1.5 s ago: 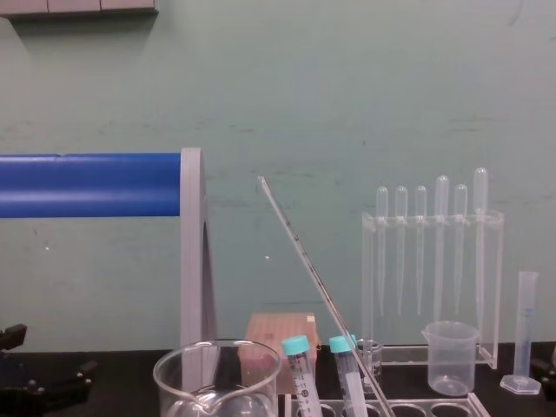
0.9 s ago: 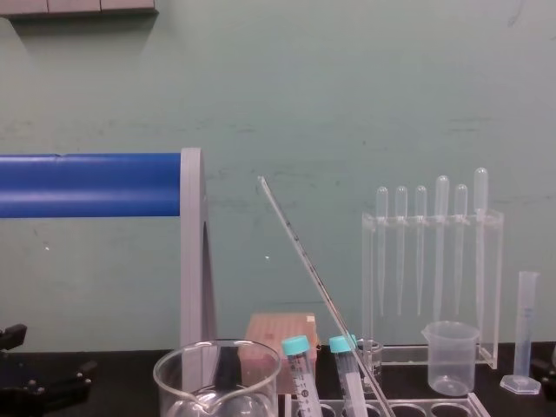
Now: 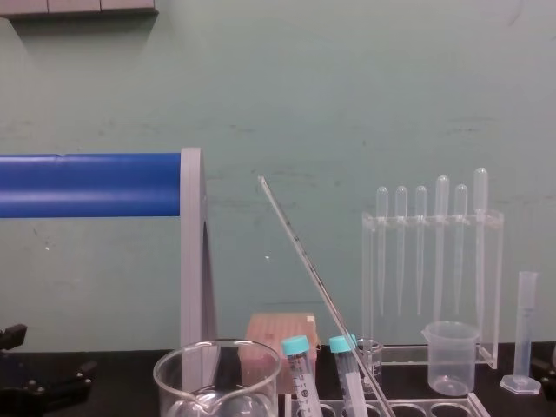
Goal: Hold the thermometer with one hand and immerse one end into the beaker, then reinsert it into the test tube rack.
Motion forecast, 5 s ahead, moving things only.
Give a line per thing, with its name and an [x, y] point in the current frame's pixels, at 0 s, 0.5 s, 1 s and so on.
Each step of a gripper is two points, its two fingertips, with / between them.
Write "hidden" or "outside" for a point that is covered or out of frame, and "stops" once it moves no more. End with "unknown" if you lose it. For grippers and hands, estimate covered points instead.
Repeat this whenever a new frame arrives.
glass thermometer: [354, 347] [354, 347] [354, 347] [354, 347] [354, 347] [354, 347] [354, 347] [354, 347] [350, 331] [341, 301] [357, 183]
right gripper: [535, 367]/[554, 356] [500, 337]/[534, 324] [464, 307]/[513, 292] [374, 276]/[422, 256] [285, 269]/[330, 246] [246, 275]/[295, 251] [248, 273]/[291, 252] [261, 268]/[282, 256] [269, 245]/[279, 240] [269, 208]/[279, 205] [285, 136]/[294, 135]

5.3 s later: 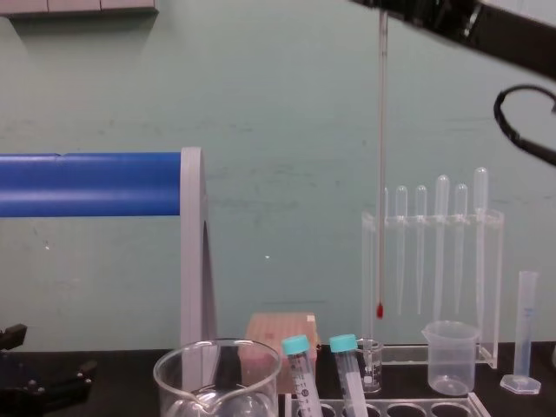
glass thermometer: [382, 120] [297, 68] [233, 116] [194, 223] [199, 288] [201, 296] [203, 300] [204, 297] stops
right gripper: outside outside outside [144, 125]/[154, 127] [144, 186]/[154, 185] [145, 193]/[155, 191] [147, 197]/[157, 195] [149, 195]/[160, 193] stops

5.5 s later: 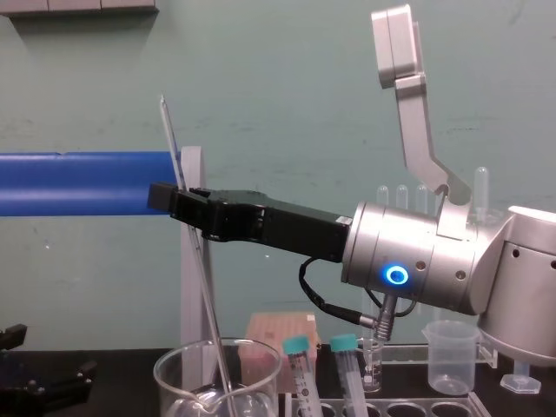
glass thermometer: [208, 298] [207, 298] [207, 298] [207, 298] [207, 299] [207, 299] [206, 283] [229, 115] [330, 90] [399, 170] [400, 223]
right gripper: [151, 196]/[162, 195] [149, 197]/[160, 195] [150, 196]/[161, 195] [150, 197]/[161, 195] [150, 197]/[161, 195] [150, 197]/[161, 195] [150, 180]/[161, 179] outside outside [361, 102]/[367, 103] [349, 136]/[356, 136]

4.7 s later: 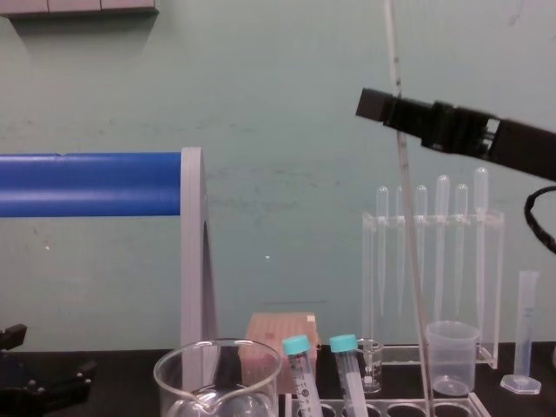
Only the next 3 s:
glass thermometer: [407, 187] [396, 247] [384, 306] [372, 337] [360, 347] stops
right gripper: [361, 102]/[367, 103] [342, 158]/[349, 158] [323, 215]/[330, 212] [313, 240]/[322, 235] [304, 245]/[325, 234] [359, 261]/[394, 246] [516, 298]/[554, 283]

